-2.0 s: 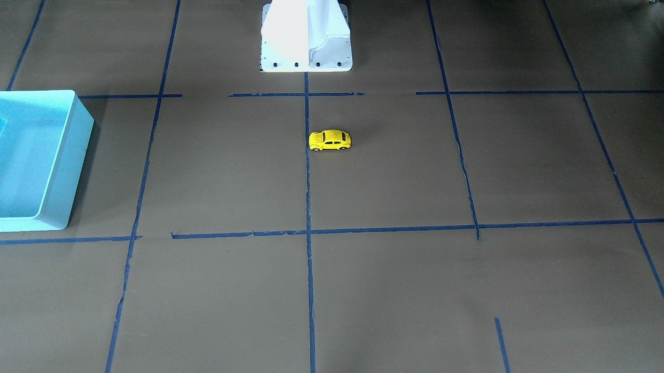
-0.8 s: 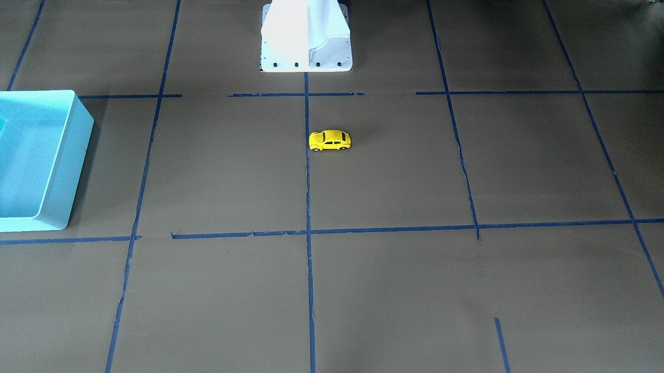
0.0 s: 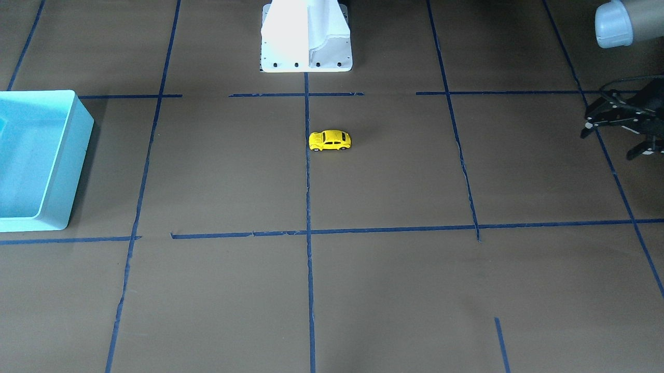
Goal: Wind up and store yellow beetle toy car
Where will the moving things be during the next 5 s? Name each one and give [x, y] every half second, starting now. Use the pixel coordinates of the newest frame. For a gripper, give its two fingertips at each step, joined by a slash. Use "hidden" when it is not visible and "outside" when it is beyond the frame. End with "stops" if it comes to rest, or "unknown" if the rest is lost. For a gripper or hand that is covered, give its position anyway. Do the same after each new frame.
robot's left gripper: [627, 154]/[584, 135] [511, 162]/[478, 131] [380, 137]/[363, 101] [293, 133]/[283, 96] [277, 137]/[270, 105] [303, 147]/[300, 117] [324, 153]/[320, 124] [324, 154]/[321, 125] [321, 152]/[318, 124] [318, 154]/[316, 127] [310, 152]/[309, 136]

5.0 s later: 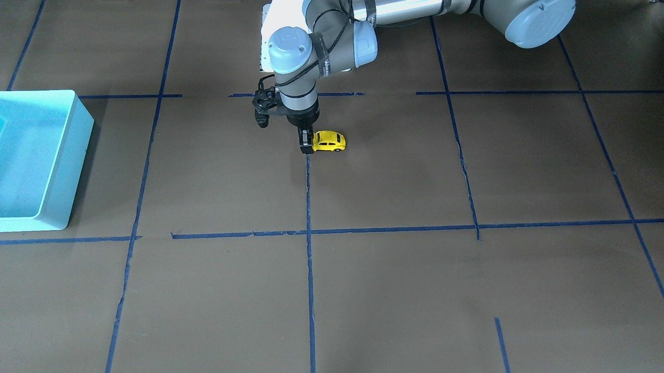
yellow beetle toy car: [324, 141] [306, 156] [294, 168] [291, 172] [291, 176] [298, 177] [305, 178] [316, 176] [328, 173] [340, 172] [350, 171]
robot's left gripper: [309, 152]/[308, 137] [288, 167]/[289, 150] [274, 178]/[274, 161] [272, 181]/[272, 164] [273, 184]/[274, 167] [280, 186]/[280, 169] [288, 187]/[288, 170] [299, 186]/[299, 169] [311, 182]/[311, 165] [322, 181]/[321, 164] [333, 182]/[332, 165]

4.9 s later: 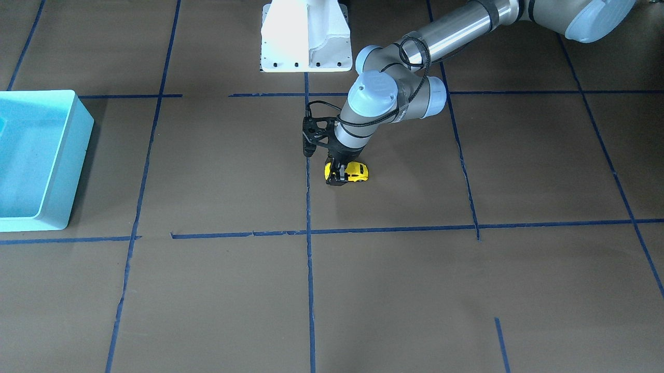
yellow beetle toy car: [348, 172] [357, 169] [305, 167] [222, 166] [138, 165] [127, 164] [118, 164] [111, 164] stops
robot's left gripper: [330, 182]/[329, 166] [341, 179]/[340, 162] [344, 179]/[343, 161] [346, 184]/[344, 154] [348, 184]/[346, 154] [351, 184]/[349, 154] [362, 184]/[356, 154] [389, 184]/[378, 154] [425, 205]/[408, 174] [506, 210]/[480, 181] [609, 187]/[572, 164]
robot's right gripper: outside outside outside outside outside outside outside outside outside outside [52, 133]/[13, 162]

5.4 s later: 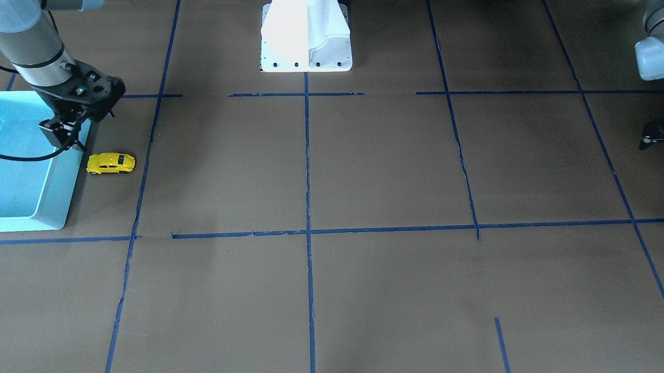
yellow beetle toy car: [111, 164] [111, 164] [111, 164] [111, 164] [111, 164] [111, 164] [111, 162] [100, 159] [67, 156] [33, 153] [11, 153]
robot's left gripper: outside/[643, 146] outside outside outside stops
robot's right gripper: [109, 116]/[84, 147] [111, 120]/[99, 152] [111, 132]/[102, 163] [114, 135]/[106, 165] [114, 138]/[106, 168] [116, 142]/[108, 171] [116, 154]/[112, 168] [112, 143]/[107, 157] [48, 113]/[39, 128] [12, 120]/[4, 134] [16, 147]/[9, 162]

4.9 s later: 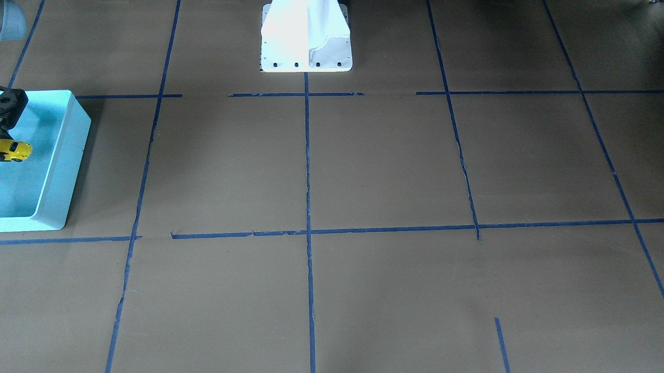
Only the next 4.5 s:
yellow beetle toy car: [8, 151] [18, 158] [25, 163] stops
robot's right gripper: [15, 143]/[7, 158] [28, 156]/[20, 170] [35, 153]/[27, 170] [27, 128]/[10, 159] outside outside outside outside stops

